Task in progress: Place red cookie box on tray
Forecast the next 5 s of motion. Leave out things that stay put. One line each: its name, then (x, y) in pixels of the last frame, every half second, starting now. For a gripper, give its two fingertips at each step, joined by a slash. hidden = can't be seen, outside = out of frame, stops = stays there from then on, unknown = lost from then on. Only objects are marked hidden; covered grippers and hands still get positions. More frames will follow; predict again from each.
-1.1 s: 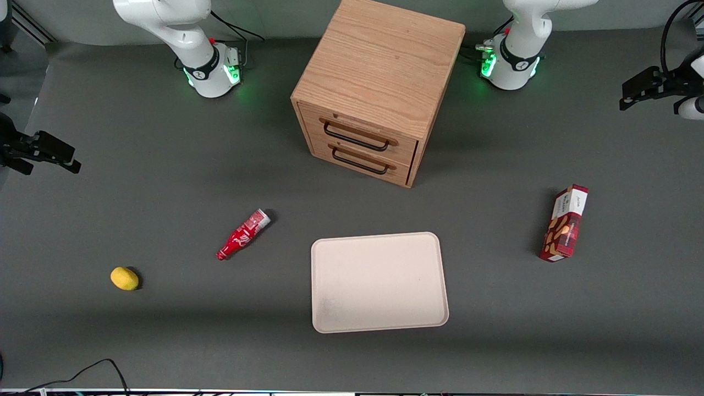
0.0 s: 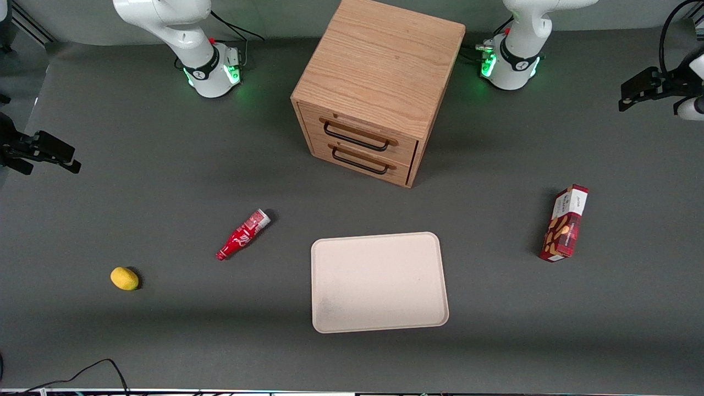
red cookie box: (564, 223) (564, 223) (564, 223) (564, 223) (564, 223) (570, 222) (613, 208) (611, 203) (527, 212) (457, 257) (438, 272)
gripper: (620, 108)/(671, 111) (654, 117)/outside (618, 175)/(658, 190) (569, 207)/(600, 222) (556, 215)/(580, 226) (560, 221)/(568, 225) (596, 213)/(605, 217) (617, 195)/(628, 198) (516, 210)/(527, 210) (445, 257)/(454, 255) (431, 270)/(439, 270)

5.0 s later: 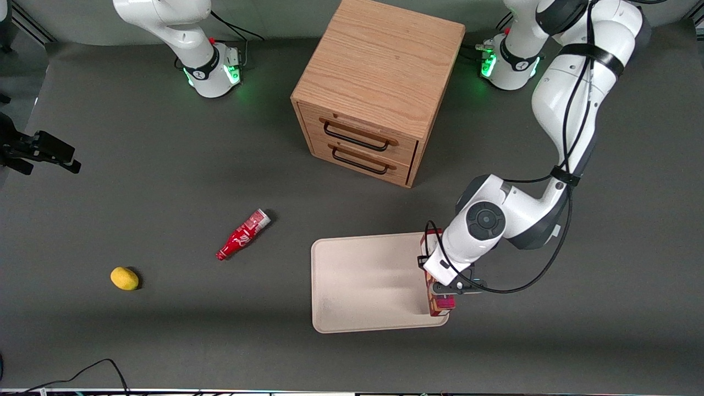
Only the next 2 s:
gripper: (431, 270)/(439, 270) (423, 272)/(443, 272) (428, 269)/(461, 266) (479, 223)/(521, 217) (595, 166)/(645, 166)

